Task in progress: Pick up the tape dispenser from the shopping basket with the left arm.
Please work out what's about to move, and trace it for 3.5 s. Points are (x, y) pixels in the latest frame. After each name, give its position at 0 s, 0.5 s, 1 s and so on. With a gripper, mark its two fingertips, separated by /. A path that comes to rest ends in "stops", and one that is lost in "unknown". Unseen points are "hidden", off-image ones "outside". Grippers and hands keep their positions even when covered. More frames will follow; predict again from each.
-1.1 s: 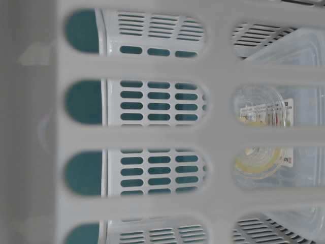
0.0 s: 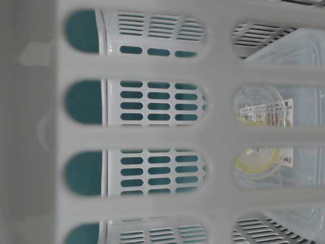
clear tape dispenser with yellow tape: (258, 132) (258, 132) (258, 132) hidden hidden hidden hidden (48, 130)
black robot gripper: outside (153, 161)/(148, 154) (270, 160)/(265, 152) outside outside outside outside outside

